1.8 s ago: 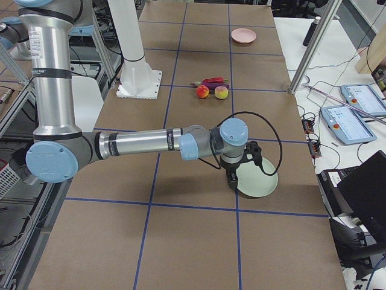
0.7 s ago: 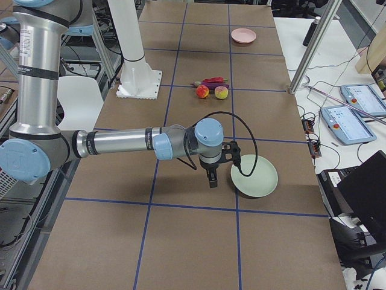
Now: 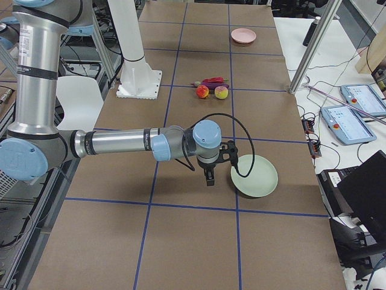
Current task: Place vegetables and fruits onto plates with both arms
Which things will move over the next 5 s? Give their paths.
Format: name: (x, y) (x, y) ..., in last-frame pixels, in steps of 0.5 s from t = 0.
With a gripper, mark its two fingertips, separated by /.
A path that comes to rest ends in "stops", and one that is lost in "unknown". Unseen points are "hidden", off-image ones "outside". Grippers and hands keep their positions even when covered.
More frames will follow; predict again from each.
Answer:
red chili pepper: (215, 80) (215, 80) (215, 80) (215, 80) (215, 80) (216, 78) (217, 75) (222, 60) (234, 37) (241, 36) (246, 36)
robot's left gripper: outside/(202, 2) (207, 6)/(208, 10) (210, 26)/(213, 30) (212, 50)/(215, 55) (212, 69)/(215, 76) (210, 77)/(213, 84) (213, 79)/(214, 82) (217, 60)/(218, 62) (233, 36)/(235, 38) (243, 31)/(245, 32) (244, 28)/(249, 33)
robot's right gripper: (207, 161)/(210, 181) (205, 155)/(208, 175) (206, 142)/(207, 162) (205, 133)/(205, 152) (204, 128)/(204, 146) (203, 126)/(202, 143) (203, 126)/(201, 144) (210, 117)/(208, 134) (214, 99)/(212, 113) (216, 87)/(213, 100) (222, 84)/(218, 97)

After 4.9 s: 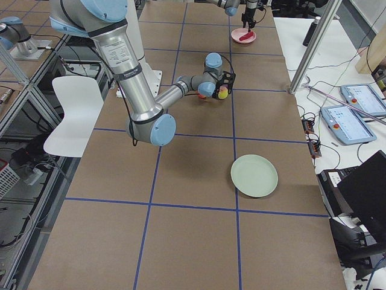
purple eggplant: hidden hidden hidden hidden hidden (211, 85) (211, 85) (211, 85) (214, 83) (217, 81) (226, 66)
yellow-pink peach: (221, 92) (222, 92) (222, 92) (237, 100) (252, 107) (262, 121) (259, 150) (257, 180) (256, 184) (255, 187) (255, 187)
robot's left gripper: (244, 29)/(248, 33) (243, 27)/(250, 32) (244, 27)/(252, 31) (232, 41)/(240, 45) (215, 61)/(222, 66) (211, 77)/(216, 83) (211, 82)/(216, 89) (211, 83)/(216, 90) (209, 85)/(214, 92) (215, 84)/(217, 86) (227, 61)/(230, 63)
robot's right gripper: (221, 85)/(217, 97) (223, 85)/(218, 97) (224, 85)/(219, 96) (226, 85)/(221, 94) (247, 89)/(241, 98) (270, 121)/(265, 132) (268, 158)/(264, 169) (259, 173)/(256, 185) (256, 174)/(252, 190) (260, 159)/(257, 176) (254, 140)/(252, 157)

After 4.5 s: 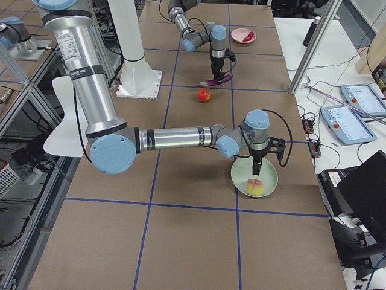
purple eggplant: (217, 81) (227, 65) (236, 49) (245, 32) stops
red pomegranate: (203, 95) hidden hidden hidden (203, 95) (203, 95) (203, 94) (203, 94) (207, 94) (214, 94) (220, 95)
robot's left gripper: (216, 82)/(218, 85) (228, 60)/(231, 62) (243, 36)/(247, 37) (246, 31)/(250, 32) (243, 32)/(247, 33) (241, 30)/(250, 32) stops
robot's right gripper: (260, 158)/(257, 174) (253, 139)/(251, 155) (236, 110)/(232, 125) (219, 93)/(214, 107) (213, 89)/(208, 102) (207, 89)/(202, 101) (203, 85)/(197, 97) (204, 83)/(197, 94) (205, 85)/(197, 96) (205, 87)/(199, 96) (214, 87)/(207, 96)

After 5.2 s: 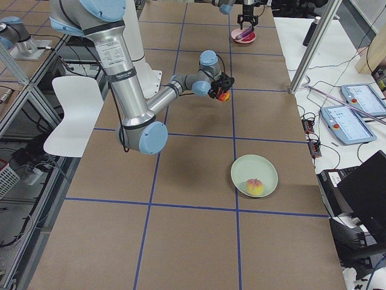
red pomegranate: (223, 95) (234, 121) (245, 147) (248, 161) (247, 168) (249, 164) (252, 161) stops
robot's left gripper: (241, 31)/(251, 33) (234, 31)/(243, 32) (225, 24)/(229, 27) (221, 15)/(222, 20) (218, 12)/(220, 16) (215, 11)/(217, 15) (211, 11)/(212, 16) (210, 7)/(210, 12) (209, 1)/(209, 6) stops
robot's right gripper: (224, 89)/(217, 98) (242, 104)/(237, 114) (247, 136)/(245, 147) (244, 161)/(244, 174) (245, 160)/(245, 173) (243, 154)/(244, 170) (229, 161)/(229, 179) (214, 173)/(214, 193) (209, 178)/(210, 199) (210, 178)/(211, 199) (212, 174)/(213, 195)

